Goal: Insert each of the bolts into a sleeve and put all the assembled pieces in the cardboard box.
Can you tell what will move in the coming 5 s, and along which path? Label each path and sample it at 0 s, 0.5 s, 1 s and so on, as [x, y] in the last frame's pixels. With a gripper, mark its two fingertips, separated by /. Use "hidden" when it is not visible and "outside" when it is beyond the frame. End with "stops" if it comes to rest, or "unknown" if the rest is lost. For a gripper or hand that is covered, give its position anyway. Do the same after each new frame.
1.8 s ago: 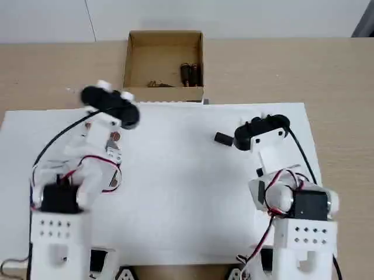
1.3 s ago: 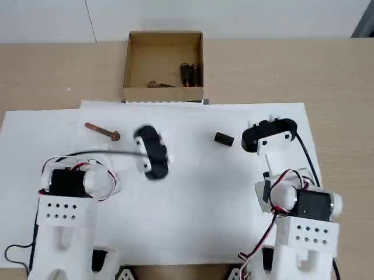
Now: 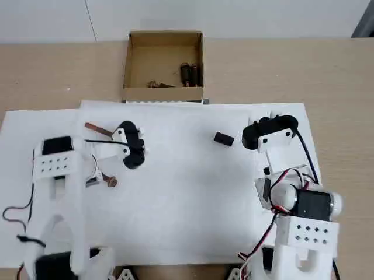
copper bolt: [101, 177] [101, 177] [101, 177] [102, 179] [102, 181] [102, 181] [108, 160] [123, 150] [135, 146] [133, 165] [138, 164]
black sleeve: [270, 173] [270, 173] [270, 173] [270, 173] [270, 173] [270, 173] [273, 172] [278, 171] [272, 168] [229, 160] [196, 166]
left gripper: [92, 165]/[93, 184] [96, 164]/[96, 183] [98, 165]/[98, 183] [101, 171]/[101, 185] [103, 177]/[103, 186] [104, 178]/[104, 185] [110, 156]/[110, 163] [124, 142]/[129, 147] [133, 135]/[143, 137] [126, 153]/[137, 153] [125, 153]/[137, 152]
right gripper: [276, 173]/[266, 177] [276, 173]/[266, 177] [276, 173]/[266, 177] [276, 173]/[266, 177] [276, 173]/[266, 177] [276, 173]/[266, 177] [280, 173]/[269, 177] [284, 167]/[272, 168] [278, 161]/[265, 162] [234, 158]/[222, 164] [201, 162]/[190, 170]

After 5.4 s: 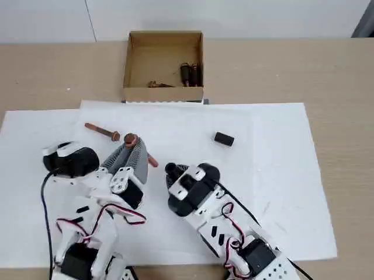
copper bolt: [141, 151] [154, 149] [157, 149] [161, 153] [165, 159] [175, 166] [179, 169] [181, 171] [184, 168] [206, 155] hidden
black sleeve: [174, 172] [175, 176] [180, 173] [180, 171] [179, 170] [177, 167] [178, 167] [178, 168] [183, 165] [205, 152] [214, 119]
left gripper: [127, 142]/[139, 138] [139, 143]/[153, 139] [142, 143]/[156, 139] [146, 146]/[160, 143] [150, 150]/[164, 148] [161, 156]/[174, 155] [159, 154]/[182, 160] [153, 151]/[183, 162] [139, 146]/[162, 154] [111, 145]/[119, 146] [104, 148]/[110, 148]
right gripper: [179, 166]/[168, 176] [180, 169]/[168, 179] [184, 167]/[173, 177] [185, 164]/[173, 175] [184, 163]/[172, 173] [183, 158]/[171, 170] [183, 157]/[172, 170] [183, 157]/[173, 171] [188, 156]/[177, 168] [210, 147]/[198, 153] [220, 115]/[207, 118]

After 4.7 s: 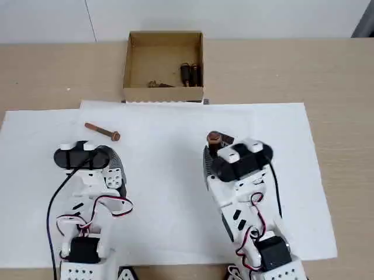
copper bolt: [214, 149] hidden [198, 64] [184, 66] [179, 72] [174, 78] stops
black sleeve: [214, 147] [214, 100] [198, 60] [182, 61] [176, 69] [171, 77] stops
right gripper: [220, 144]/[207, 147] [220, 96]/[207, 99] [203, 60]/[192, 62] [188, 59]/[177, 64] [189, 61]/[175, 68] [191, 64]/[173, 73] [209, 89]/[195, 98] [225, 110]/[214, 123] [229, 125]/[220, 141] [228, 132]/[221, 146] [235, 130]/[227, 141]

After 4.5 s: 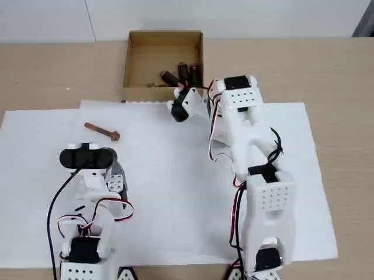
left gripper: [106, 152]/[112, 152] [106, 152]/[112, 152] [106, 152]/[112, 152] [106, 152]/[112, 152] [95, 150]/[102, 150] [93, 142]/[99, 142] [97, 133]/[103, 138] [94, 140]/[96, 153] [97, 133]/[98, 148] [99, 124]/[100, 140] [99, 120]/[100, 135]
right gripper: [228, 132]/[221, 146] [235, 130]/[227, 141] [242, 129]/[232, 136] [248, 128]/[237, 131] [276, 157]/[265, 156] [297, 177]/[286, 173] [307, 183]/[297, 178] [314, 187]/[305, 180] stops

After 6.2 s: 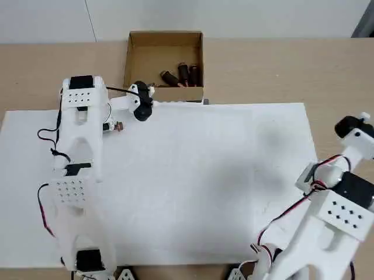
copper bolt: [106, 126] [118, 114] [144, 111] [156, 134] [146, 149] [143, 155] [147, 150] [152, 148] [162, 156] [173, 171] [176, 181]
black sleeve: hidden hidden hidden hidden [281, 171] [253, 174] [219, 176] [191, 178] [184, 180] [178, 180] [176, 180]
left gripper: [106, 123]/[106, 130] [117, 110]/[117, 118] [141, 109]/[145, 115] [152, 131]/[160, 136] [142, 145]/[154, 147] [138, 150]/[149, 150] [141, 147]/[152, 146] [145, 145]/[157, 143] [155, 152]/[166, 150] [165, 165]/[175, 165] [165, 172]/[180, 175]
right gripper: [314, 188]/[304, 181] [313, 188]/[304, 181] [314, 186]/[304, 180] [306, 177]/[293, 173] [286, 168]/[272, 168] [258, 169]/[244, 171] [224, 170]/[211, 175] [196, 171]/[184, 179] [188, 171]/[176, 181] [182, 172]/[171, 183] [181, 173]/[170, 184]

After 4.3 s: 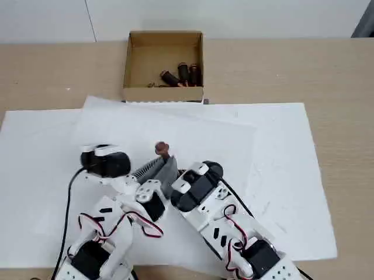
copper bolt: [170, 162] [176, 180] [177, 182] [180, 185] [187, 183] [212, 171] [224, 159] [214, 103] [218, 64] hidden hidden
black sleeve: [179, 180] [176, 180] [176, 181] [179, 183] [185, 181] [211, 168] [224, 156] [214, 101] [218, 58] hidden hidden
left gripper: [163, 157]/[174, 156] [166, 173]/[178, 174] [162, 170]/[180, 175] [154, 161]/[174, 165] [137, 153]/[150, 156] [117, 161]/[124, 162] [112, 171]/[119, 172] [113, 173]/[119, 174] [113, 178]/[120, 178] stops
right gripper: [183, 171]/[172, 183] [181, 173]/[170, 184] [181, 173]/[170, 184] [182, 173]/[171, 184] [188, 171]/[176, 181] [216, 160]/[203, 166] [228, 148]/[214, 151] [219, 99]/[204, 104] [224, 59]/[210, 62] [205, 53]/[193, 57] [192, 49]/[179, 56]

